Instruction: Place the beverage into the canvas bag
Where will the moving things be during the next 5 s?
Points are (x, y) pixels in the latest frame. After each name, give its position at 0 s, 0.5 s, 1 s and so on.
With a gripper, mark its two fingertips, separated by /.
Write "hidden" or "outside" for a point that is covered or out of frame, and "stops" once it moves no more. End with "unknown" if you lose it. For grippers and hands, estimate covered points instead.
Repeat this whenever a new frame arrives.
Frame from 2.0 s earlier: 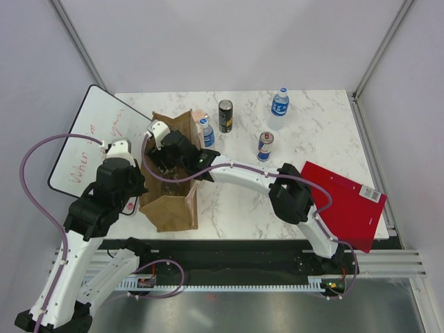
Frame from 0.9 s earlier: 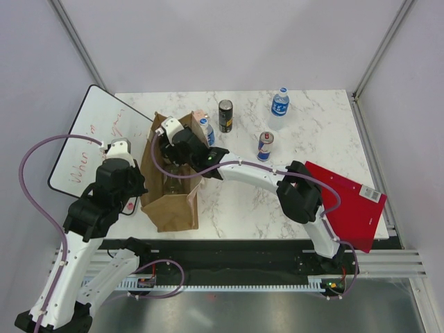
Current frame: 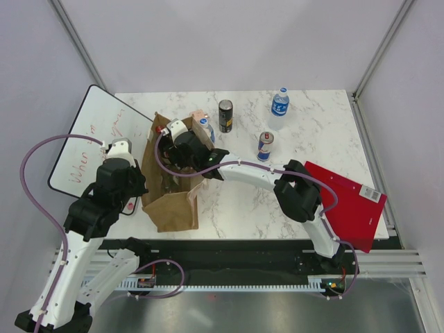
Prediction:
blue and silver energy drink can: (265, 146) (265, 146) (265, 146) (265, 146) (265, 146) (265, 146) (262, 142) (238, 115) (188, 131) (172, 159) (171, 169)
robot's left gripper: (143, 178)/(143, 178) (144, 178)/(144, 178) (143, 178)/(147, 178) (136, 178)/(155, 175) (136, 178)/(157, 176) (137, 178)/(157, 176) (143, 178)/(153, 177) (149, 177)/(149, 177) stops
robot's right gripper: (177, 156)/(191, 146) (173, 149)/(191, 137) (178, 133)/(198, 121) (243, 119)/(265, 115) (255, 136)/(276, 132) (259, 143)/(278, 139) (261, 142)/(274, 139) (235, 112)/(250, 107) (186, 128)/(201, 117) (167, 157)/(179, 147) (166, 169)/(177, 159)

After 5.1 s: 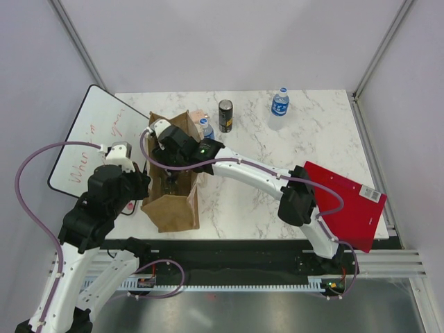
blue and silver energy drink can: (171, 171) (171, 172) (171, 173) (171, 173) (176, 173) (182, 175) stops
robot's left gripper: (149, 178)/(149, 178) (149, 178)/(149, 178) (149, 178)/(149, 178) (148, 178)/(148, 178) (148, 178)/(148, 178) (147, 178)/(147, 178) (147, 178)/(147, 178) (143, 178)/(152, 177) (140, 179)/(156, 177) (139, 180)/(155, 178) (137, 182)/(153, 180)
robot's right gripper: (165, 167)/(176, 157) (160, 160)/(172, 150) (158, 157)/(169, 148) (154, 155)/(166, 145) (164, 160)/(176, 150) (173, 169)/(183, 159) (173, 169)/(185, 160) (172, 159)/(189, 147) (198, 126)/(219, 117) (213, 131)/(231, 120) (207, 141)/(221, 128)

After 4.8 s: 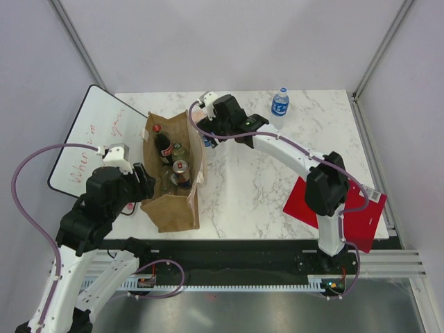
small blue-label water bottle: (207, 137) (205, 139) (205, 139) (198, 129) (190, 120) (172, 141) (164, 155) (165, 169) (167, 171) stops
robot's left gripper: (138, 181)/(154, 179) (136, 182)/(152, 180) (137, 181)/(152, 180) (145, 180)/(145, 180) stops
robot's right gripper: (209, 139)/(224, 126) (200, 139)/(214, 125) (201, 140)/(210, 130) (213, 135)/(223, 126) (187, 116)/(199, 103) (165, 136)/(175, 122) (154, 157)/(163, 145) (155, 165)/(163, 153) (155, 160)/(163, 148) (156, 157)/(166, 147) (158, 163)/(167, 152)

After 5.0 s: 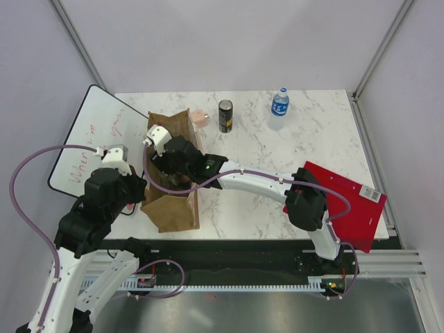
small blue-label water bottle: (168, 173) (167, 175) (167, 176) (167, 177) hidden hidden hidden hidden (171, 199) (173, 196) (173, 196)
robot's left gripper: (145, 181)/(145, 181) (145, 181)/(145, 181) (145, 181)/(145, 181) (145, 181)/(145, 181) (146, 180)/(146, 180) (146, 180)/(146, 180) (147, 182)/(147, 182) (142, 181)/(149, 180) (138, 181)/(153, 179) (134, 181)/(156, 179) (134, 180)/(155, 177)
robot's right gripper: (157, 163)/(166, 152) (158, 169)/(167, 158) (158, 173)/(168, 162) (162, 173)/(172, 162) (160, 177)/(169, 166) (170, 200)/(178, 189) (168, 199)/(176, 188) (168, 199)/(179, 184) (170, 160)/(189, 145) (219, 113)/(240, 107) (216, 114)/(235, 107)

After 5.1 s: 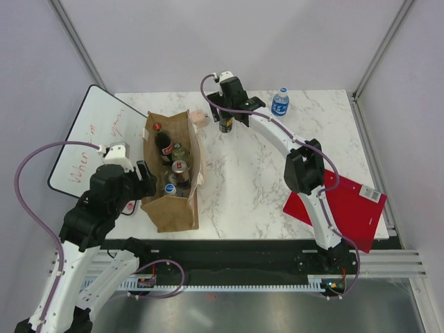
black and yellow can: (225, 116) (225, 116) (225, 108) (210, 98) (184, 116) (180, 130) (178, 133) (177, 136) (178, 139) hidden hidden
robot's left gripper: (135, 180)/(155, 177) (139, 179)/(155, 177) (149, 177)/(149, 177) stops
robot's right gripper: (217, 114)/(235, 107) (217, 111)/(233, 104) (221, 112)/(234, 106) (206, 78)/(223, 68) (176, 109)/(190, 97) (172, 122)/(184, 111) (171, 123)/(183, 111) (172, 131)/(183, 119) (171, 134)/(181, 123) (173, 138)/(184, 127) (171, 138)/(185, 126)

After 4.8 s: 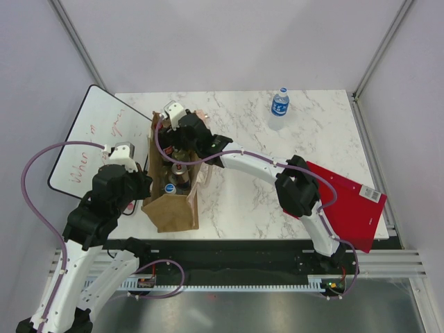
large blue-label water bottle: (279, 110) (279, 110) (279, 110) (279, 110) (279, 110) (278, 111) (247, 90) (225, 98) (190, 139) (183, 169) (182, 184)
robot's left gripper: (151, 178)/(151, 178) (150, 179)/(150, 179) (141, 179)/(159, 177) (141, 179)/(159, 177) (142, 179)/(159, 177) (148, 178)/(153, 178) (151, 178)/(151, 178) stops
robot's right gripper: (172, 137)/(185, 125) (169, 136)/(183, 124) (236, 76)/(262, 70) (271, 97)/(294, 94) (271, 104)/(292, 101) (273, 106)/(285, 104) (244, 86)/(259, 80) (225, 93)/(239, 84) (190, 136)/(199, 125) (177, 173)/(185, 159) (176, 188)/(183, 175)

